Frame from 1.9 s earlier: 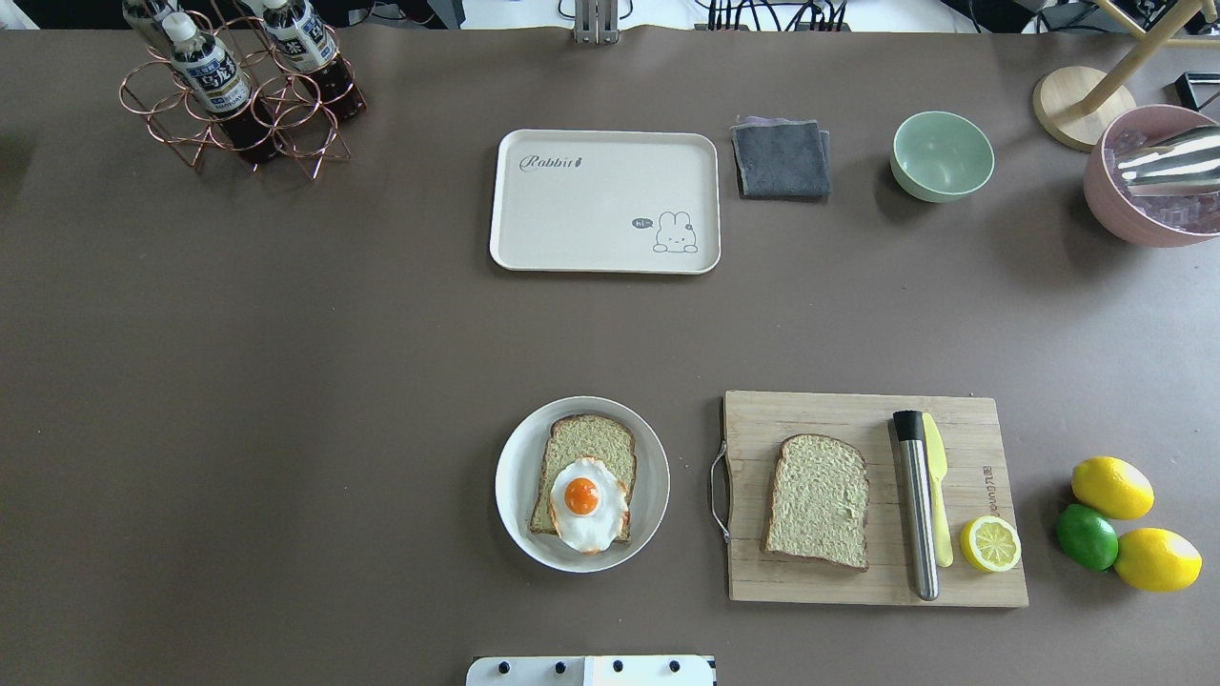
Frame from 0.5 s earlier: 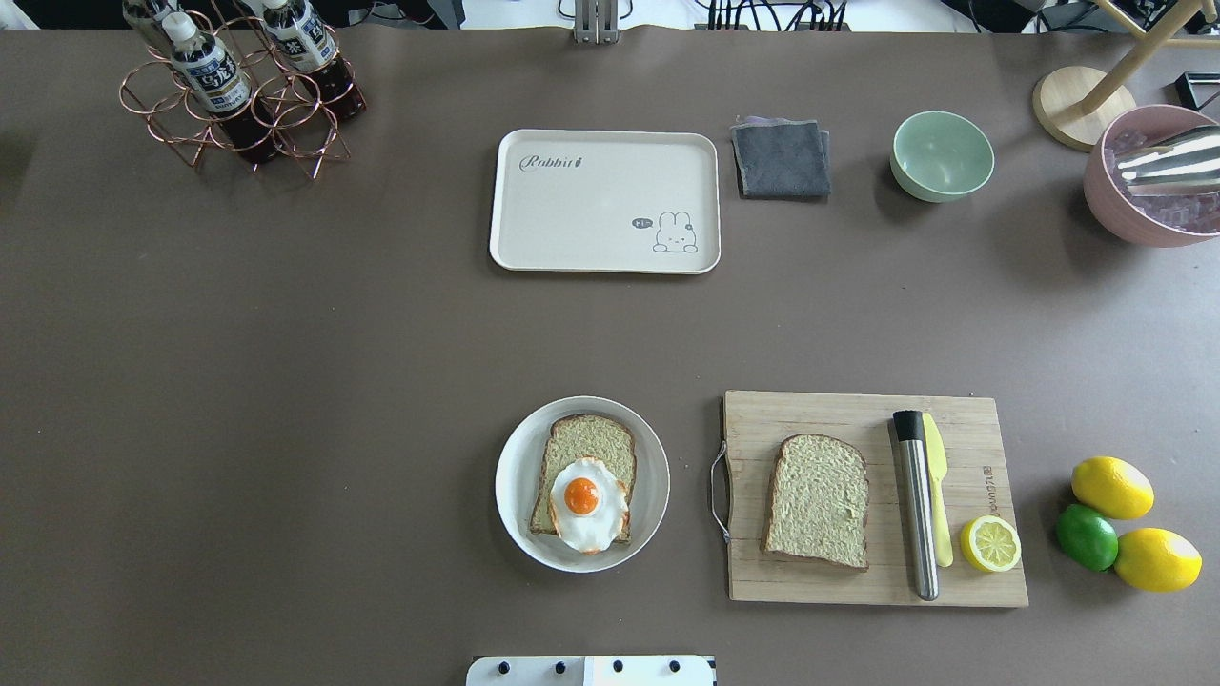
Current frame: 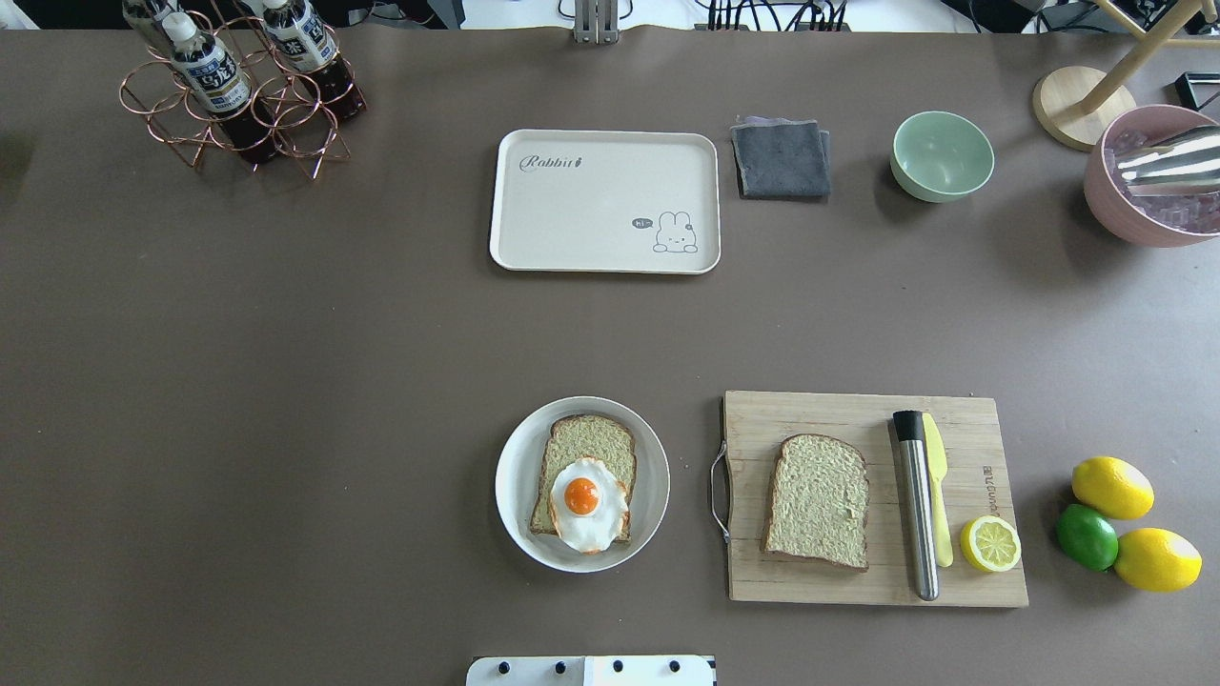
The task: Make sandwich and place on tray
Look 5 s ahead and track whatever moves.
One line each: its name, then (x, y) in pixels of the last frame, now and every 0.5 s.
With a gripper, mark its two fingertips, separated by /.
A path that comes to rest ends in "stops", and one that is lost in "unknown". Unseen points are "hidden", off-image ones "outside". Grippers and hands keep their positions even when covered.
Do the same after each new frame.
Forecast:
robot's left gripper: outside outside outside outside outside outside outside outside outside outside outside/(43, 148)

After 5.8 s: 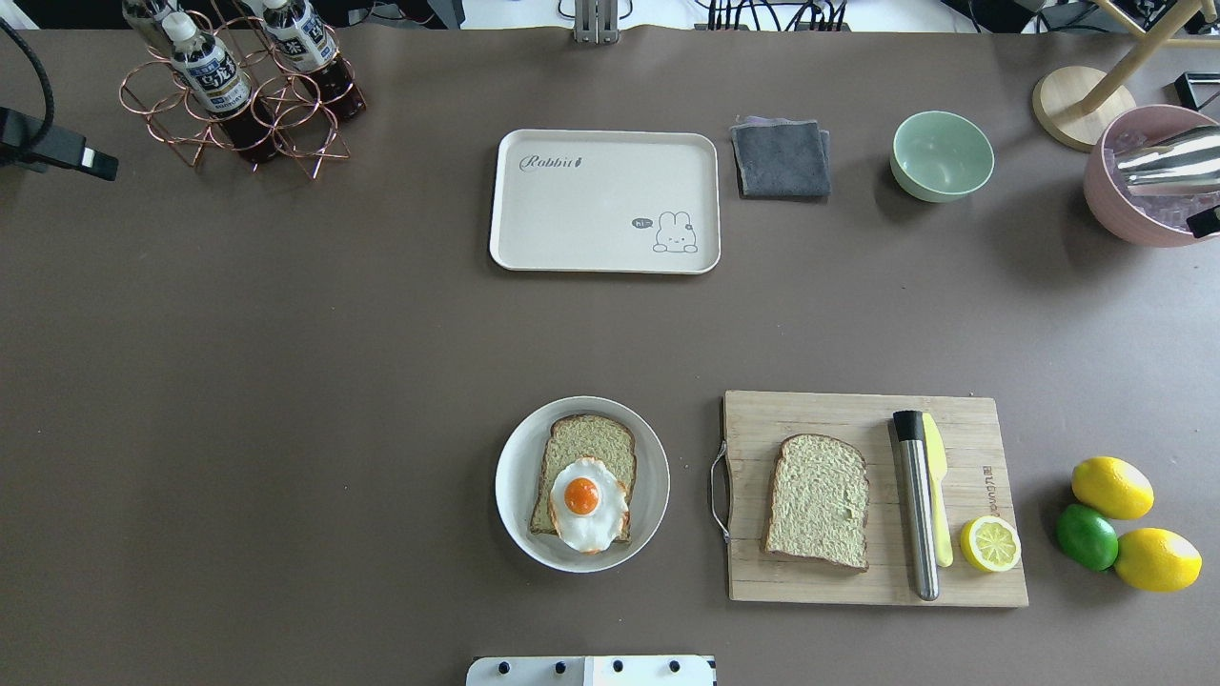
plain bread slice: (818, 501) (818, 501) (818, 501) (818, 501) (818, 501) (818, 501) (818, 501) (818, 501) (816, 500) (804, 495) (757, 475)
robot's left gripper: (84, 177)/(147, 181) (117, 202)/(181, 199) (163, 240)/(228, 232) (205, 279)/(272, 268) stops
robot's right gripper: (1151, 235)/(1199, 221) (985, 260)/(1040, 256) (906, 323)/(964, 335) (888, 423)/(950, 432) (844, 477)/(908, 480) (825, 494)/(887, 495) (832, 496)/(874, 497) (832, 502)/(875, 502) (837, 503)/(875, 504) (839, 494)/(845, 495) (816, 479)/(821, 480)

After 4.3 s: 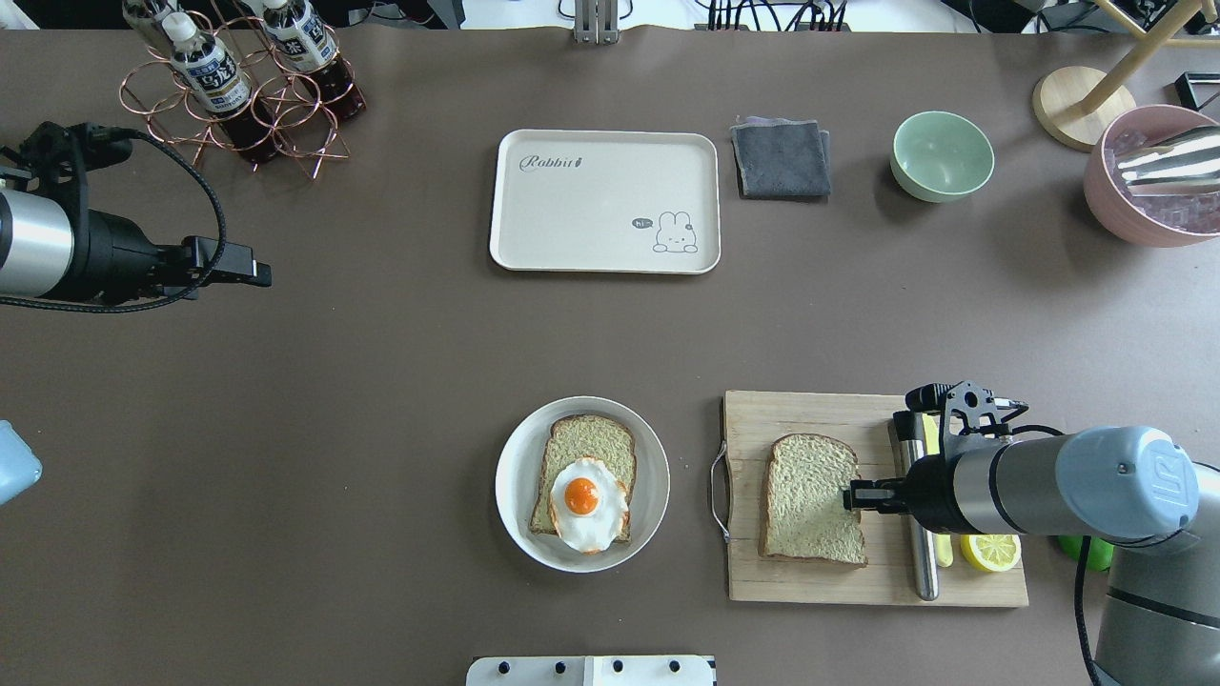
plain bread slice: (814, 499) (777, 484) (715, 460) (663, 469) (611, 477) (579, 481) stops
robot's left gripper: (206, 288)/(273, 276) (208, 287)/(275, 275) (209, 286)/(275, 275) (210, 286)/(276, 275) (213, 286)/(278, 275) (216, 285)/(280, 274) (220, 282)/(284, 271) (233, 276)/(297, 263) (321, 302)/(384, 283) (406, 387)/(470, 369) (454, 460)/(514, 451)
robot's right gripper: (847, 499)/(855, 499) (824, 486)/(829, 486) (755, 455)/(758, 456) (670, 459)/(674, 460) (628, 480)/(631, 481) (619, 481)/(622, 482) (615, 474)/(634, 479) (597, 443)/(656, 462) (640, 359)/(702, 387) (734, 271)/(797, 304) (773, 258)/(838, 286)

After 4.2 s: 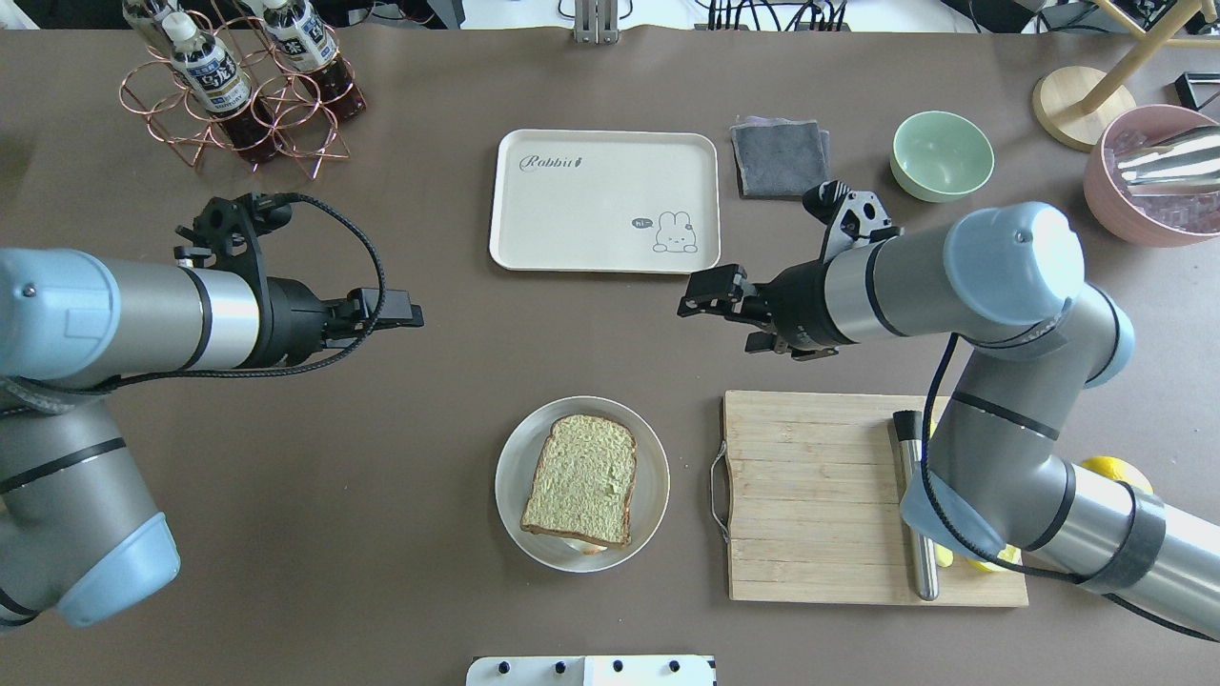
plain bread slice: (579, 480) (579, 480) (579, 480) (579, 480) (579, 480) (579, 480) (582, 477) (592, 466) (601, 455) (613, 384) (614, 287)
round white plate: (581, 484) (581, 484) (581, 484) (581, 484) (581, 484) (581, 484) (584, 481) (593, 472) (601, 462) (611, 393) (610, 296)
bread slice: (583, 478) (583, 478) (583, 478) (583, 478) (583, 478) (583, 478) (586, 475) (594, 465) (603, 455) (613, 388) (614, 294)
fried egg: (589, 505) (589, 505) (589, 505) (589, 505) (589, 505) (589, 505) (592, 502) (600, 493) (609, 483) (620, 414) (623, 314)
robot's left gripper: (358, 333)/(421, 313) (430, 424)/(494, 410) (467, 467)/(517, 459) (484, 469)/(513, 464) (493, 477)/(523, 472) (492, 478)/(520, 474) (507, 476)/(511, 475) (513, 474)/(515, 473) (521, 462)/(522, 461) (526, 405)/(528, 404) (534, 323)/(535, 322)
robot's right gripper: (677, 315)/(739, 348) (758, 262)/(822, 291) (776, 258)/(840, 286) (776, 259)/(840, 286) (776, 258)/(840, 286) (776, 258)/(840, 285) (775, 258)/(839, 286) (772, 258)/(837, 285) (773, 258)/(837, 285) (778, 259)/(842, 286) (790, 256)/(854, 285)

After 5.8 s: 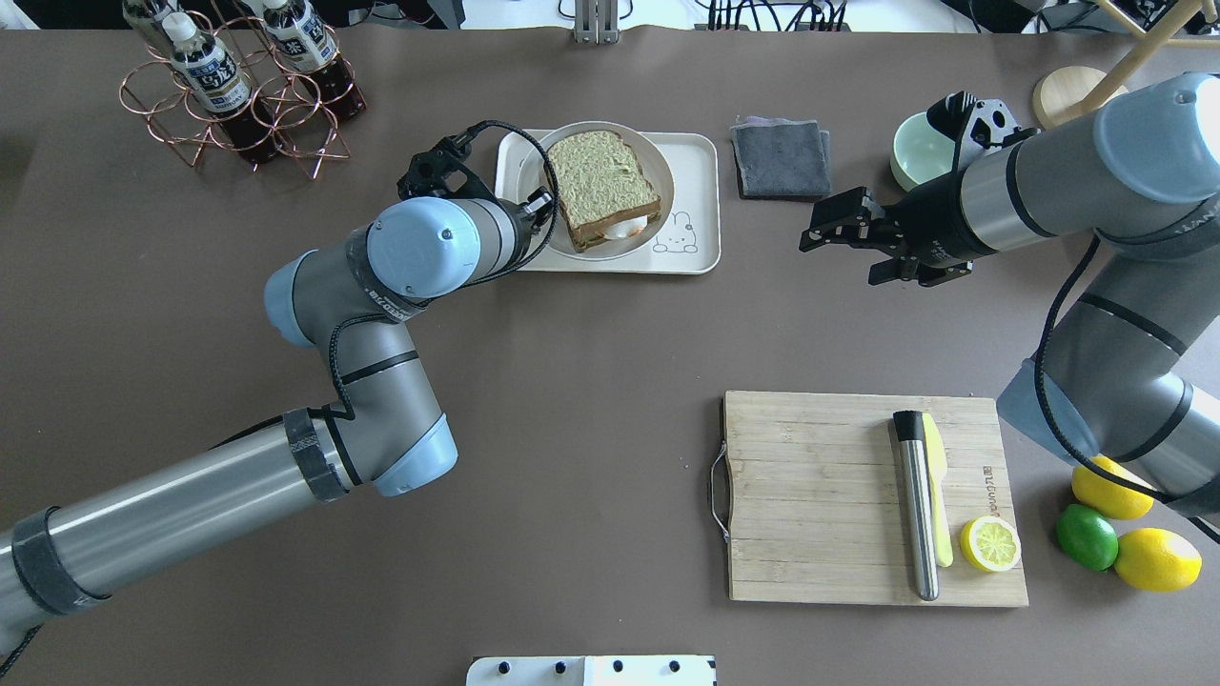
robot's left gripper: (533, 228)/(534, 226) (546, 225)/(547, 224) (548, 224)/(549, 222) (518, 214)/(564, 181) (491, 202)/(549, 167) (432, 201)/(497, 177) (385, 207)/(452, 187) (270, 220)/(334, 216) (153, 209)/(214, 214) outside/(26, 229) outside
robot's right gripper: (804, 244)/(867, 274) (807, 241)/(870, 271) (812, 232)/(875, 264) (815, 225)/(878, 257) (820, 213)/(884, 245) (841, 193)/(904, 224) (858, 229)/(924, 251) (981, 269)/(1049, 268) (1104, 286)/(1178, 276) outside outside

